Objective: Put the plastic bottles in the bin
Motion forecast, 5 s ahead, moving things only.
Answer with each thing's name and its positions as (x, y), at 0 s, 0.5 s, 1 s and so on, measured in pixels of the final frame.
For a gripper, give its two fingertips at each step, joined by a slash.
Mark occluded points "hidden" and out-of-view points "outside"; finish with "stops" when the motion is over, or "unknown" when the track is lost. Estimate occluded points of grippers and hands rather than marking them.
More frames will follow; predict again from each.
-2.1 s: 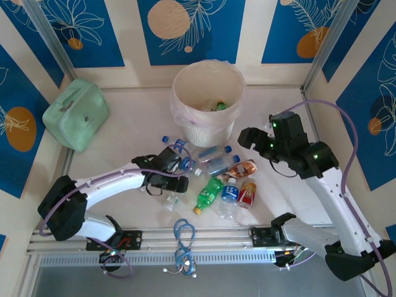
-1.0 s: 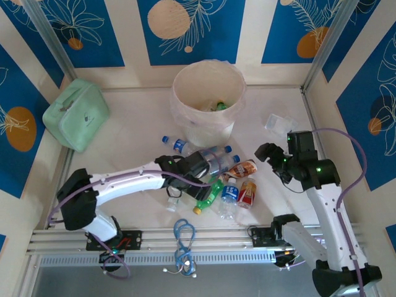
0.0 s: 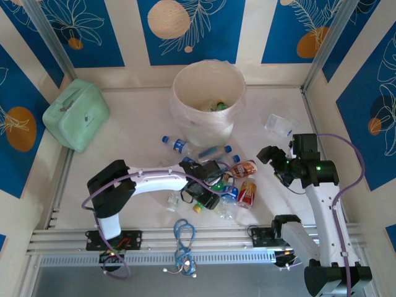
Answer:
green bottle with yellow cap: (209, 193) (209, 193) (215, 166) (209, 130) (200, 93) (201, 84) (210, 105) (209, 108) stops
robot's left gripper: (202, 193)/(215, 203) (203, 193)/(214, 201) (208, 167)/(220, 176) (200, 101)/(215, 105) (191, 81)/(204, 80) (193, 84)/(207, 81) (192, 81)/(209, 78) (186, 100)/(200, 101) (180, 151)/(193, 152) (186, 154)/(199, 156) (186, 157)/(199, 158)
robot's right gripper: (264, 156)/(278, 171) (264, 156)/(278, 171) (262, 157)/(276, 172) (259, 159)/(274, 173) (253, 161)/(269, 174) (254, 162)/(270, 175) (255, 168)/(273, 181) (248, 181)/(266, 191) (243, 181)/(260, 190) (242, 184)/(257, 191) (243, 184)/(256, 190)

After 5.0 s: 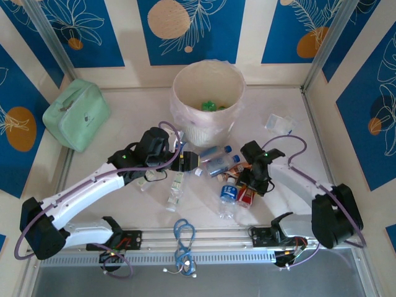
red-label bottle: (247, 192) (239, 175) (227, 160) (224, 141) (224, 121) (225, 93) (220, 82) (210, 90) (194, 105) stops
robot's left gripper: (186, 157)/(199, 158) (188, 156)/(202, 158) (195, 155)/(208, 158) (199, 155)/(211, 159) (183, 148)/(199, 152) (165, 153)/(183, 152) (165, 160)/(183, 159) (163, 166)/(181, 165) (163, 170)/(181, 170) (167, 176)/(184, 177) (168, 180)/(185, 182)
robot's right gripper: (243, 184)/(256, 190) (237, 165)/(249, 172) (222, 147)/(234, 153) (219, 141)/(231, 147) (221, 117)/(233, 123) (225, 82)/(236, 91) (218, 71)/(228, 80) (215, 75)/(226, 84) (214, 75)/(227, 86) (213, 83)/(229, 92) (209, 121)/(227, 128)

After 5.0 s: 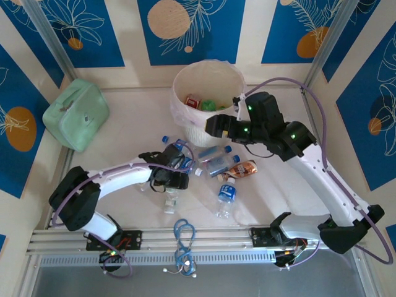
clear bottle with white label: (172, 193) (173, 193) (179, 175) (179, 151) (187, 132) (190, 122) (196, 103) (202, 84) (206, 74) (204, 92) hidden
robot's left gripper: (168, 180)/(185, 182) (171, 182)/(185, 184) (176, 168)/(189, 168) (177, 140)/(183, 133) (185, 123)/(186, 115) (186, 121)/(186, 112) (179, 121)/(184, 109) (140, 126)/(162, 120) (136, 153)/(159, 153) (137, 163)/(160, 165) (137, 166)/(160, 167)
robot's right gripper: (209, 122)/(227, 128) (213, 129)/(231, 135) (214, 134)/(232, 140) (197, 143)/(214, 146) (191, 146)/(207, 147) (191, 144)/(200, 144) (193, 138)/(200, 138) (203, 99)/(211, 101) (205, 87)/(213, 90) (199, 87)/(213, 93) (199, 87)/(216, 92)

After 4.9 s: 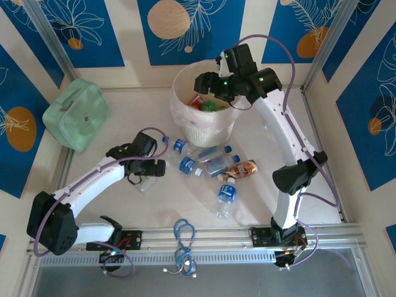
clear bottle with pale green label: (152, 176) (152, 176) (150, 176) (148, 175) hidden hidden (191, 63) (201, 69) (216, 86) (224, 102) (224, 103)
robot's left gripper: (137, 165)/(160, 166) (139, 169)/(161, 172) (142, 180)/(162, 181) (145, 181)/(159, 181) (144, 174)/(157, 174) (142, 130)/(155, 129) (175, 87)/(188, 85) (201, 84)/(212, 81) (210, 92)/(224, 87) (212, 84)/(226, 78) (185, 91)/(198, 89)
robot's right gripper: (199, 85)/(214, 90) (215, 98)/(232, 103) (212, 112)/(229, 117) (214, 118)/(230, 124) (216, 118)/(232, 124) (225, 129)/(241, 135) (230, 141)/(246, 147) (241, 145)/(256, 154) (245, 151)/(261, 160) (247, 155)/(262, 166) (248, 159)/(262, 172)

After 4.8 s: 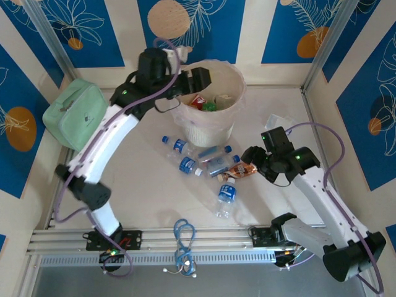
blue-label bottle with white cap: (226, 198) (226, 198) (226, 198) (226, 198) (226, 198) (224, 197) (222, 196) (219, 145) (217, 92) (211, 92) (205, 93)
robot's left gripper: (197, 80)/(212, 76) (176, 127)/(189, 126) (171, 152)/(183, 150) (171, 153)/(183, 151) (170, 154)/(183, 152) (170, 155)/(183, 153) (168, 154)/(181, 151) (162, 153)/(176, 150) (163, 153)/(176, 151) (163, 155)/(177, 152) (162, 157)/(176, 154)
robot's right gripper: (249, 157)/(264, 169) (245, 157)/(260, 174) (235, 165)/(251, 179) (224, 180)/(244, 189) (219, 188)/(237, 193) (221, 189)/(234, 193) (217, 181)/(230, 185) (222, 126)/(233, 132) (221, 74)/(230, 84) (210, 66)/(219, 77) (206, 67)/(218, 81)

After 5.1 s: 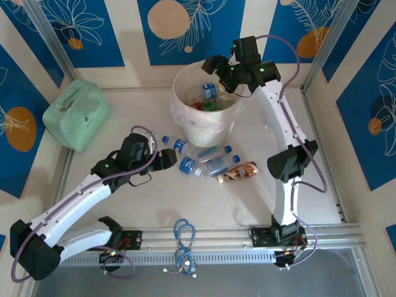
brown coffee bottle: (239, 173) (239, 173) (239, 173) (239, 173) (239, 173) (239, 173) (241, 174) (239, 170) (232, 164) (225, 158) (222, 157)
robot's left gripper: (162, 157)/(176, 154) (160, 158)/(174, 154) (160, 158)/(174, 155) (160, 159)/(175, 156) (161, 159)/(175, 156) (162, 159)/(176, 156) (162, 159)/(176, 156) (169, 158)/(183, 155) (197, 162)/(208, 165) (208, 167)/(217, 171) (211, 166)/(218, 171)
robot's right gripper: (207, 67)/(220, 80) (242, 106)/(257, 119) (252, 157)/(265, 172) (251, 160)/(261, 176) (248, 161)/(257, 177) (247, 161)/(255, 174) (249, 163)/(256, 173) (249, 154)/(256, 163) (236, 147)/(243, 155) (233, 139)/(240, 147) (230, 137)/(237, 145)

